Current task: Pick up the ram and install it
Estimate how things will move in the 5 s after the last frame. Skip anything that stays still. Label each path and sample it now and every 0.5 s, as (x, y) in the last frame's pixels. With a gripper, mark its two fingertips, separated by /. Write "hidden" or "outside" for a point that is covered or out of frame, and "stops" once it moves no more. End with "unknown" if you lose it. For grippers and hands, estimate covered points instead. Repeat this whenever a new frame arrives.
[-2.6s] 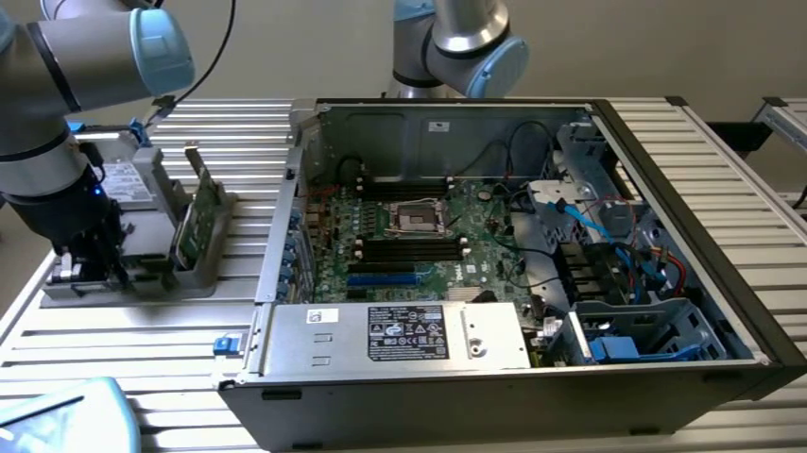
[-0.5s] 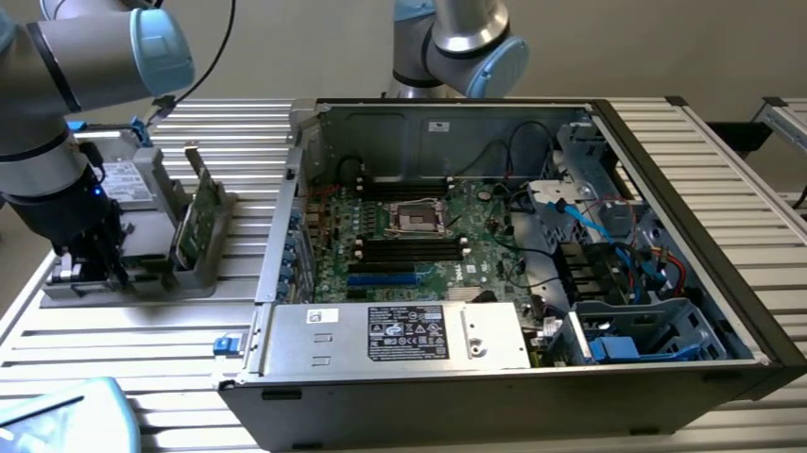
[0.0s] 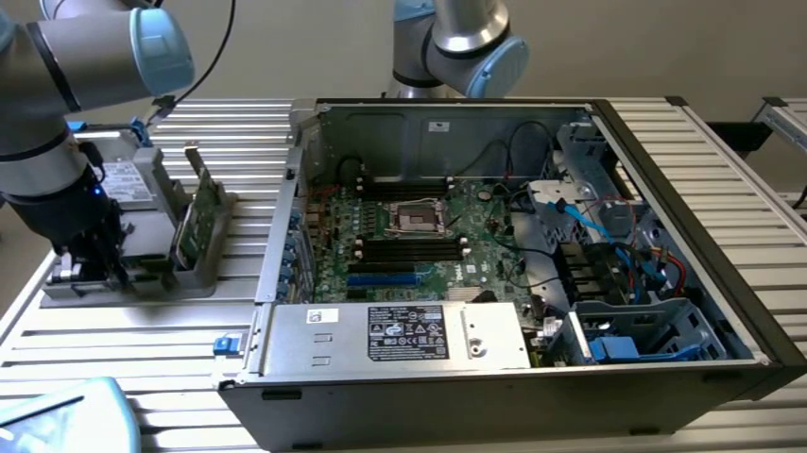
green RAM stick: (108, 278) (108, 277) (108, 275) (107, 273) (102, 269) (97, 265) (90, 259) (84, 254) (83, 243) (85, 231) (88, 220)
gripper: (115, 280)/(114, 282) (114, 278)/(113, 280) (113, 276)/(112, 278) (112, 272)/(111, 274) (110, 268)/(109, 269) (106, 261)/(105, 263) (101, 254)/(100, 256) (99, 249)/(99, 251) (95, 238)/(94, 240) (99, 226)/(98, 228) (104, 213)/(103, 215)

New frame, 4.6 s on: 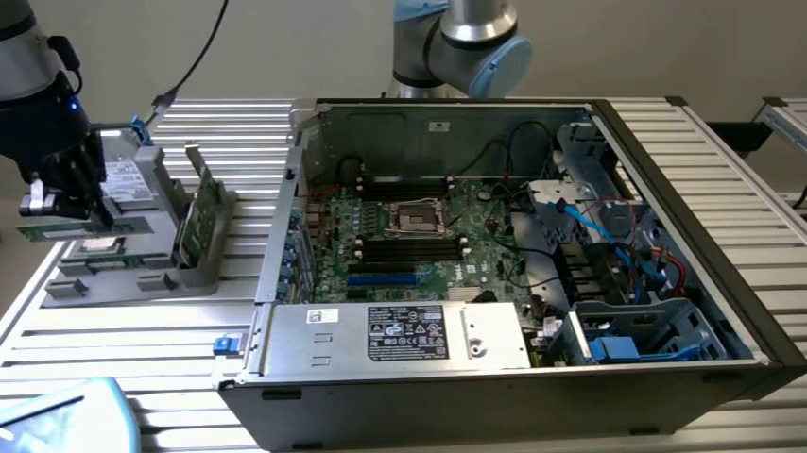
green RAM stick: (86, 229) (89, 217) (93, 205) (98, 193) (107, 184) (122, 179) (137, 175) (155, 166) (173, 156) (190, 149) (206, 144)
gripper: (100, 224)/(99, 226) (105, 210)/(104, 212) (113, 197)/(113, 199) (118, 187)/(117, 189) (124, 177)/(123, 179) (142, 170)/(141, 173) (163, 167)/(162, 170) (181, 162)/(180, 164) (194, 149)/(193, 152) (209, 136)/(209, 139) (228, 132)/(228, 134)

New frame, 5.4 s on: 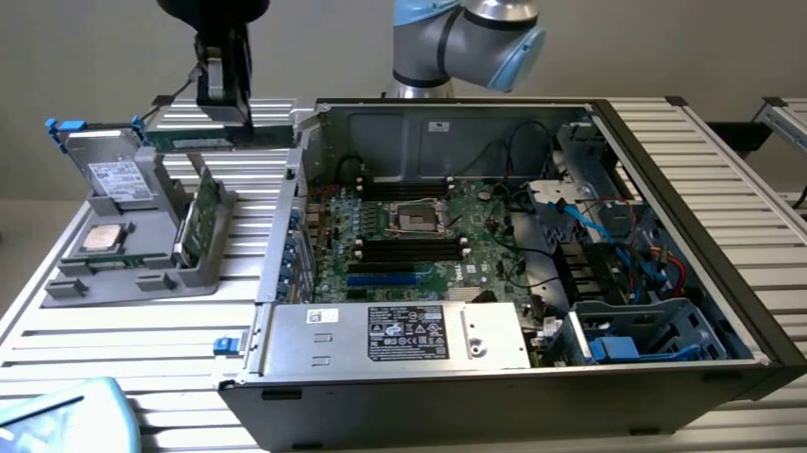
green RAM stick: (219, 140) (243, 140) (267, 141) (291, 141) (314, 142) (338, 144) (362, 146) (383, 153) (398, 160) (404, 166) (409, 172)
gripper: (241, 133)/(241, 135) (263, 134)/(262, 136) (286, 135)/(286, 137) (310, 135)/(310, 137) (334, 136)/(335, 138) (359, 136)/(359, 138) (383, 139)/(383, 142) (406, 147)/(406, 149) (417, 154)/(418, 156) (421, 161)/(422, 163) (426, 167)/(426, 170)

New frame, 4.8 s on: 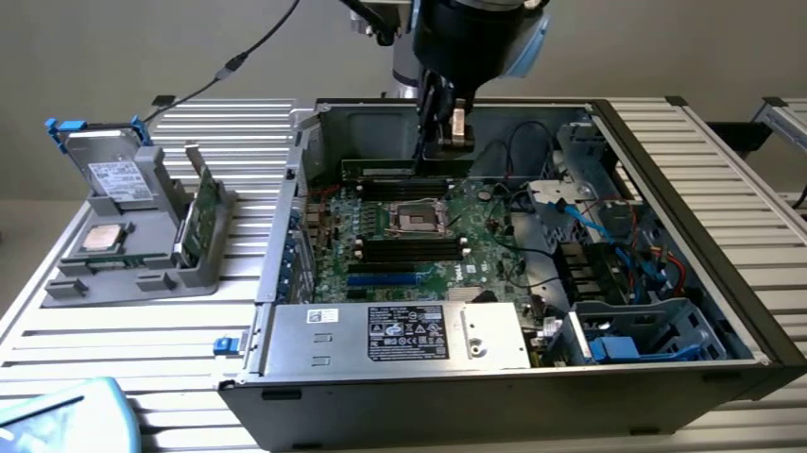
green RAM stick: (407, 170) (410, 174) (414, 179) (414, 179) (414, 180) (418, 182) (421, 185) (421, 190) (420, 196) (420, 201) (420, 208)
gripper: (424, 165)/(424, 167) (428, 171)/(428, 173) (431, 175)/(431, 177) (430, 178)/(430, 180) (430, 178)/(430, 180) (435, 179)/(436, 181) (436, 183)/(436, 185) (436, 188)/(436, 190) (436, 194)/(436, 196) (435, 200)/(435, 202) (435, 206)/(435, 207)

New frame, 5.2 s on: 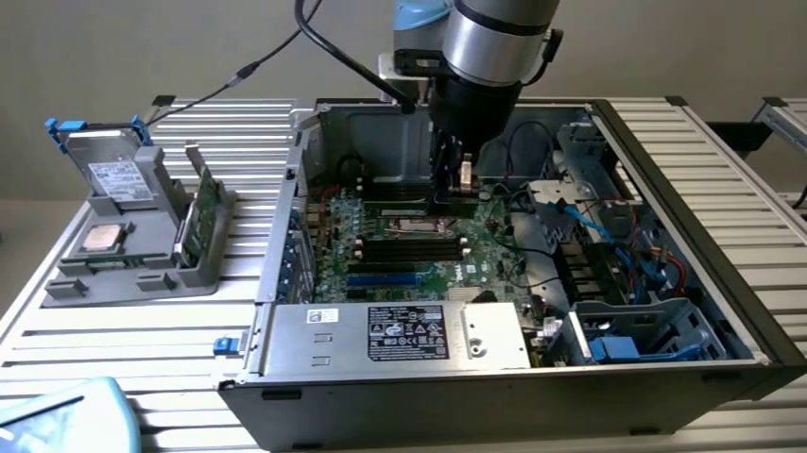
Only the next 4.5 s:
green RAM stick: (420, 210) (419, 213) (418, 217) (418, 220) (417, 223) (416, 227) (415, 231) (414, 234) stops
gripper: (435, 208)/(435, 210) (435, 211)/(436, 213) (435, 212)/(435, 214) (434, 215)/(435, 217) (434, 220)/(434, 221) (433, 224)/(433, 226) (432, 228)/(432, 230) (429, 231)/(430, 233) stops

